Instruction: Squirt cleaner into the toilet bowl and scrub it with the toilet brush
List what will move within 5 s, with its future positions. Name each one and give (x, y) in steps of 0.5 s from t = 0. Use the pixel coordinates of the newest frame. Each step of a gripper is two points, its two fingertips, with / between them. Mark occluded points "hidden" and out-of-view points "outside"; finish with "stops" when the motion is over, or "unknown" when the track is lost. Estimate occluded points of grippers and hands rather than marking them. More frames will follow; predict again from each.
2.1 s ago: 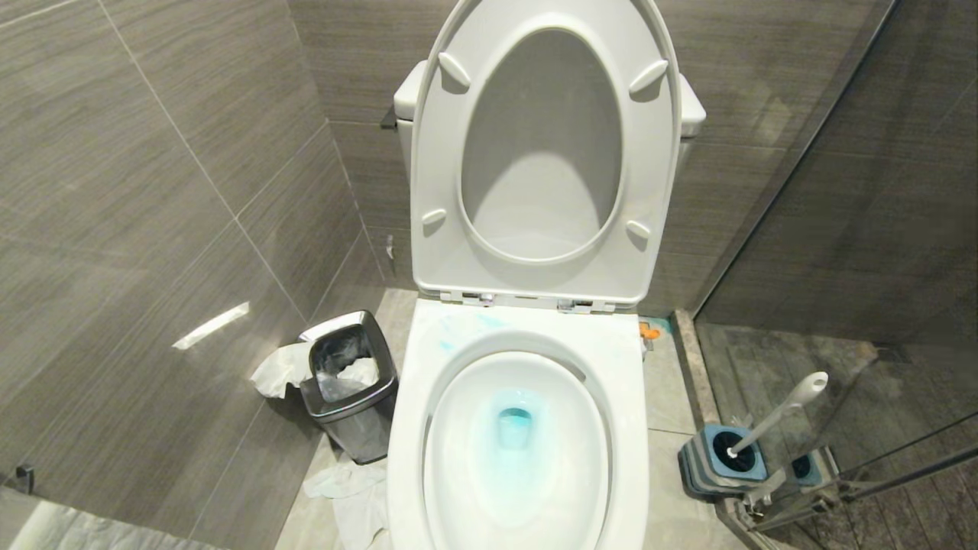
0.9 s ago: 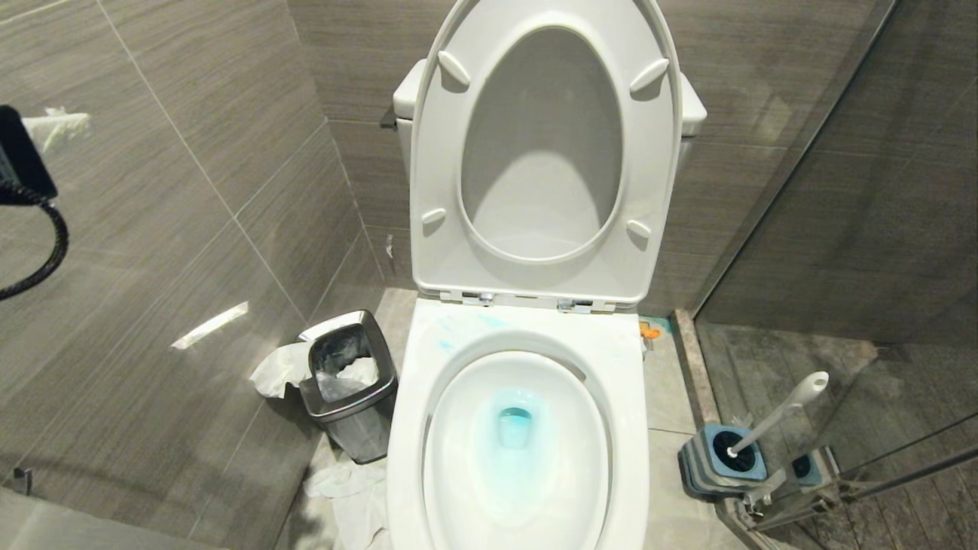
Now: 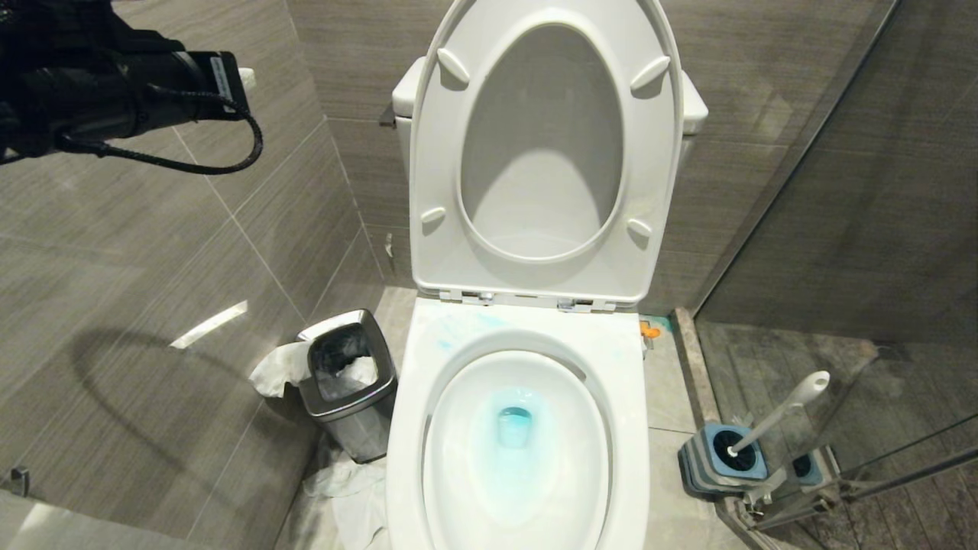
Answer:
white toilet lid: (542, 136) (550, 123) (561, 104) (564, 98) stops
white toilet seat: (542, 142) (550, 129) (559, 111) (562, 106) stops
chrome flush lever: (387, 118) (375, 86) (350, 31) (343, 16) (338, 8) (338, 8) (341, 8) (342, 11) hidden hidden hidden
robot's left gripper: (249, 78)/(251, 78) (267, 48)/(269, 48) outside outside outside outside (330, 0)/(332, 0) (349, 31)/(351, 30) (364, 52)/(366, 51) (369, 61)/(371, 61) (370, 60)/(372, 60)

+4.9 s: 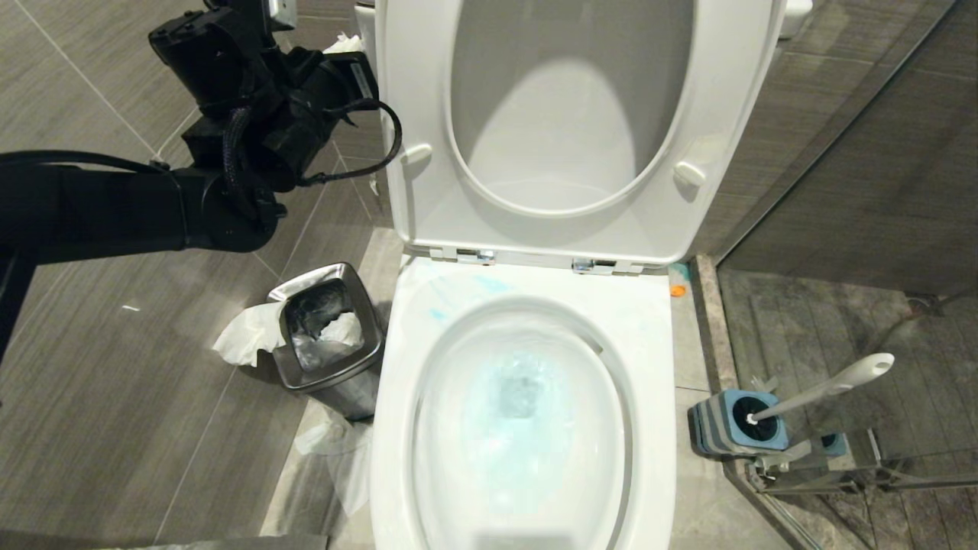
robot's left gripper: (370, 61)/(372, 61) (367, 55)/(369, 55) (354, 32)/(356, 32) outside outside outside outside outside outside outside outside

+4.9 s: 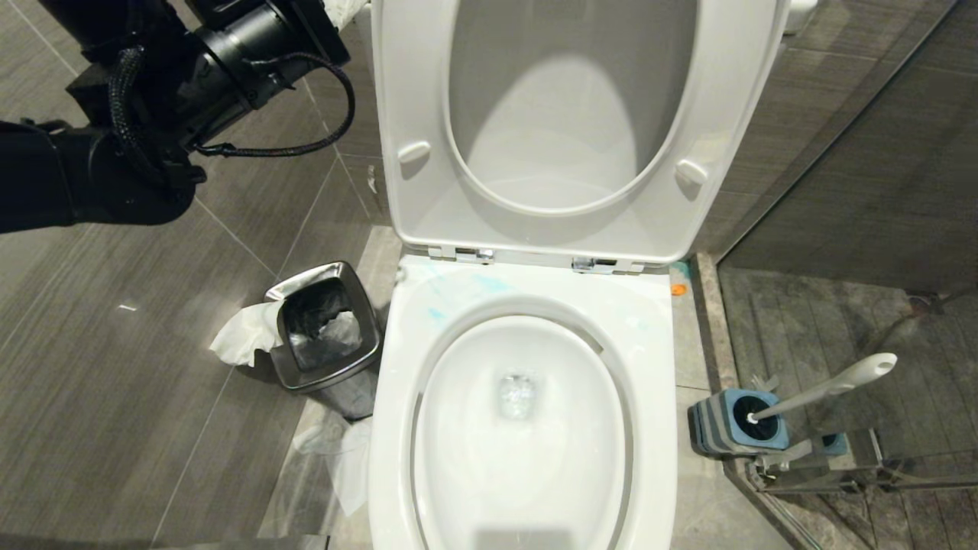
white toilet lid: (565, 95) (565, 95) (568, 94) (571, 93) (578, 91) (595, 91) (618, 100) (620, 107) (624, 128) (617, 165) (576, 219)
white toilet seat: (564, 102) (564, 102) (567, 102) (569, 101) (577, 101) (593, 108) (614, 150) (614, 264) (609, 363) (595, 400) (563, 372)
chrome flush lever: hidden hidden hidden hidden hidden (338, 8) hidden (338, 8) (338, 8) (344, 19) (368, 67)
robot's left gripper: outside outside outside outside outside (405, 87)/(406, 87) (372, 113)/(373, 113) (327, 67)/(327, 66) outside outside outside

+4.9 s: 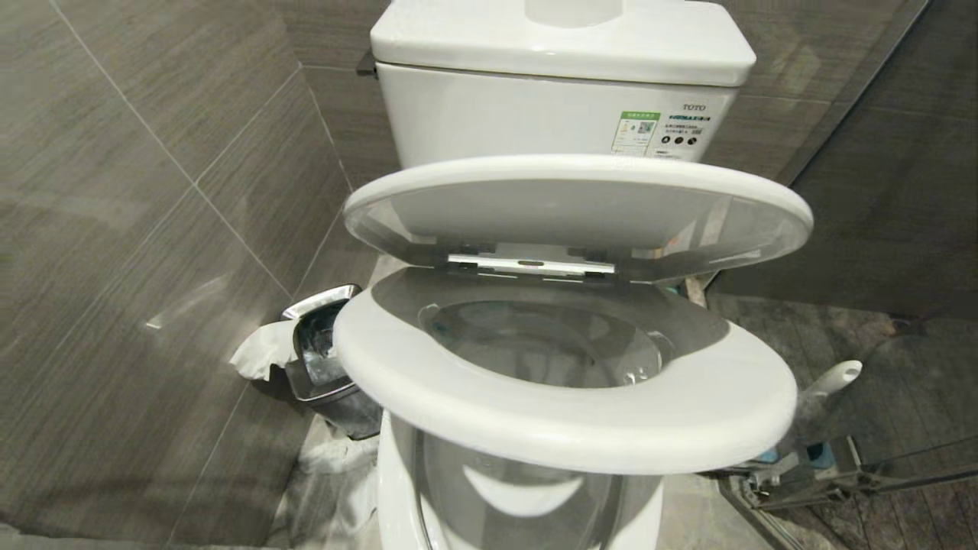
white toilet lid: (578, 215) (565, 241) (557, 271) (554, 306) (551, 340) (543, 404) (536, 425) (532, 425) (529, 422) stops
white toilet seat: (564, 371) (554, 375) (548, 383) (546, 396) (545, 409) (540, 425) (535, 431) (531, 429) (528, 427) (527, 424) hidden
chrome flush lever: (367, 64) (375, 87) (381, 101) stops
robot's left gripper: outside outside outside (299, 145)/(300, 146) (384, 264)/(385, 265) (384, 387)/(385, 388) (393, 436)/(394, 437) (400, 443)/(401, 444) (408, 436)/(410, 437) (413, 424)/(415, 425) (403, 401)/(405, 402)

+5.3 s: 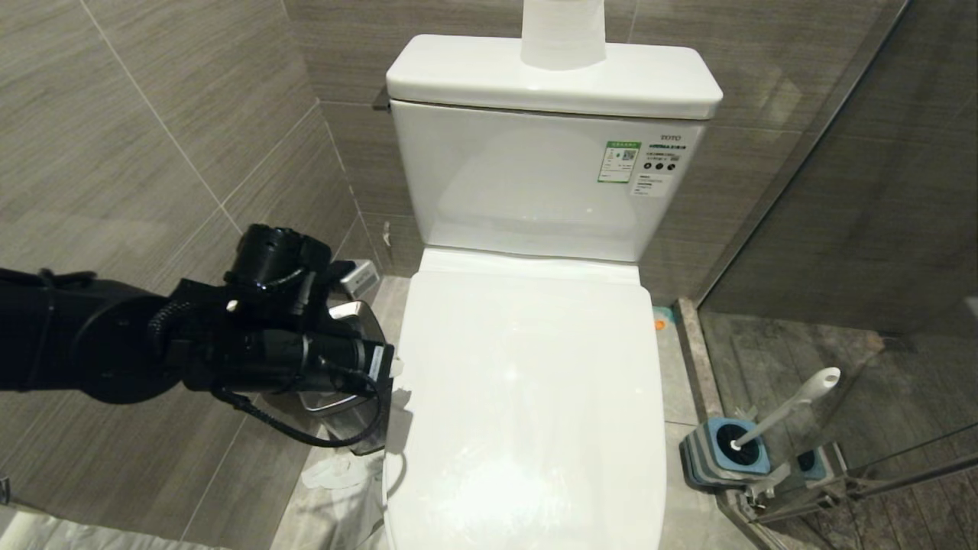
robot's left gripper: (396, 367)/(397, 368) (369, 299)/(371, 299) (314, 201)/(316, 201) (238, 70)/(241, 70) outside outside stops

